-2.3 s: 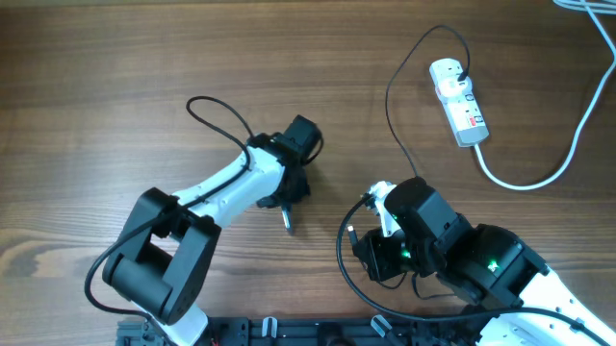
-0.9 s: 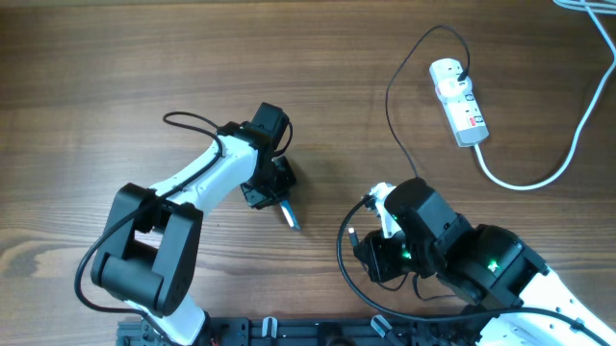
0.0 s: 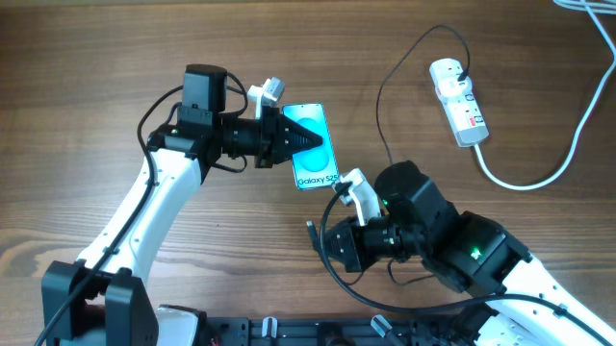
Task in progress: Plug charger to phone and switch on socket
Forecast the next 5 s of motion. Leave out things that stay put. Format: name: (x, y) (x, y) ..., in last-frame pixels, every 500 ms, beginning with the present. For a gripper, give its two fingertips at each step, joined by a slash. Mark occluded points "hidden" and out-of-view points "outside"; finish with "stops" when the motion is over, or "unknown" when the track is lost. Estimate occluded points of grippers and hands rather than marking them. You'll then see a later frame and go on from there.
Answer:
blue-screen smartphone: (311, 146) (307, 141) (307, 141) (307, 140) (307, 140) (307, 139) stops
robot's right gripper: (315, 245)/(315, 244) (309, 225)/(310, 225) (311, 212)/(311, 212) (311, 212)/(311, 212) (310, 212)/(311, 212) (310, 210)/(310, 210) (311, 209)/(311, 209) (313, 207)/(313, 207) (312, 204)/(313, 204) (312, 203)/(312, 203) (311, 199)/(312, 199)

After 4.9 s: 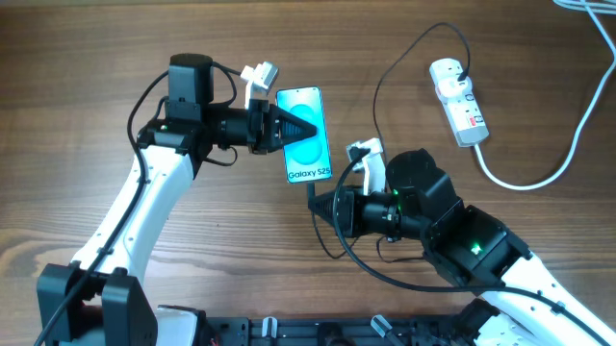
blue-screen smartphone: (304, 135) (310, 137) (311, 143) (306, 141) (307, 142) (315, 148) (310, 156) (302, 164) (301, 168) (312, 166) (318, 165)
black charger cable: (383, 144) (387, 144) (387, 147) (385, 145) (384, 144) (382, 148) (385, 150) (390, 151) (393, 152) stops
robot's left gripper: (316, 133)/(316, 133) (320, 136)/(320, 136) (321, 142)/(321, 141) (317, 139)/(318, 139) (319, 140)/(319, 139) (325, 145)/(326, 144) (312, 149)/(313, 148) (304, 162)/(305, 162) (301, 165)/(303, 165) (295, 168)/(299, 167) (270, 167)/(281, 163)
robot's right gripper: (311, 200)/(311, 200) (292, 195)/(323, 187) (310, 213)/(322, 208) (309, 207)/(310, 207) (310, 207)/(311, 207) (300, 201)/(329, 189) (358, 168)/(390, 168) (370, 180)/(410, 183) (366, 171)/(405, 176) (365, 166)/(404, 173) (366, 164)/(404, 175)

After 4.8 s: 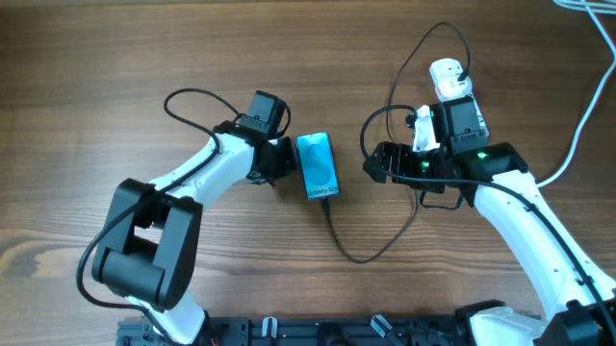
robot's left gripper: (286, 169)/(286, 169) (239, 171)/(280, 158) (244, 157)/(283, 143) stops
robot's right gripper: (365, 166)/(404, 173) (369, 163)/(407, 178) (417, 156)/(459, 183) (462, 127)/(506, 155) (462, 126)/(505, 149) (487, 108)/(523, 136) (479, 103)/(511, 130) (477, 96)/(509, 124) (472, 94)/(502, 122) stops

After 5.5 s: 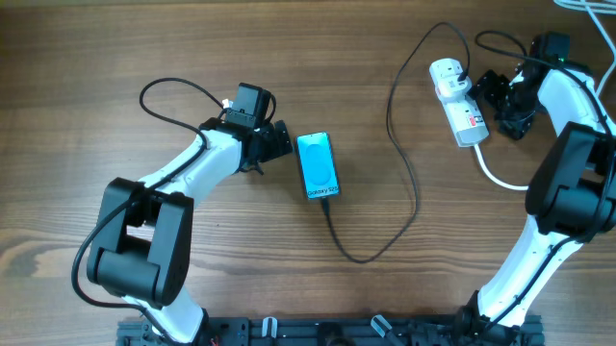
robot's left gripper: (244, 157)/(284, 143) (244, 157)/(284, 143) (244, 157)/(284, 143) (244, 157)/(284, 143) (244, 157)/(284, 143) (244, 157)/(284, 143) (244, 157)/(284, 143) (244, 157)/(284, 143) (244, 157)/(284, 143) (244, 157)/(284, 143) (240, 136)/(281, 121)
robot's right gripper: (467, 100)/(497, 129) (480, 105)/(512, 133) (472, 97)/(503, 123) (471, 97)/(502, 123) (469, 99)/(501, 125) (464, 109)/(497, 134) (458, 100)/(493, 111) (469, 67)/(506, 73) stops

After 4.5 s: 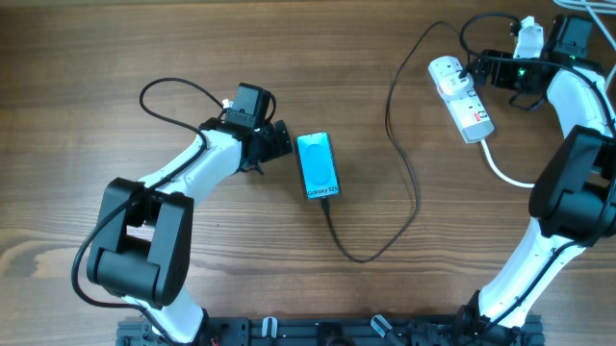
robot's left gripper: (244, 157)/(284, 143) (240, 136)/(281, 121) (209, 138)/(255, 121) (215, 158)/(257, 141) (216, 186)/(256, 171) (216, 193)/(256, 188) (205, 209)/(245, 204) (194, 209)/(236, 204) (180, 184)/(227, 184) stops

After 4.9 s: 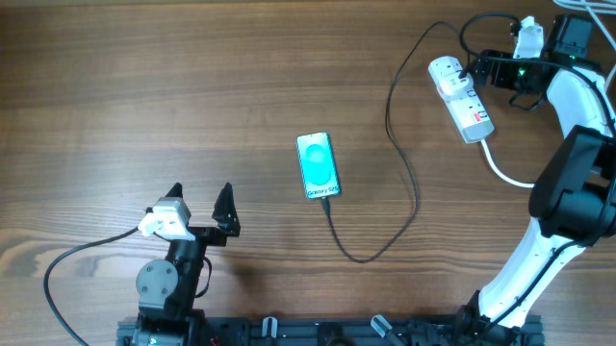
robot's right gripper: (469, 67)/(506, 73) (469, 67)/(506, 73) (469, 67)/(506, 73) (470, 66)/(507, 71) outside outside (542, 83)/outside (442, 145)/(486, 130) (398, 176)/(438, 147) (408, 169)/(454, 148) (407, 193)/(450, 178)

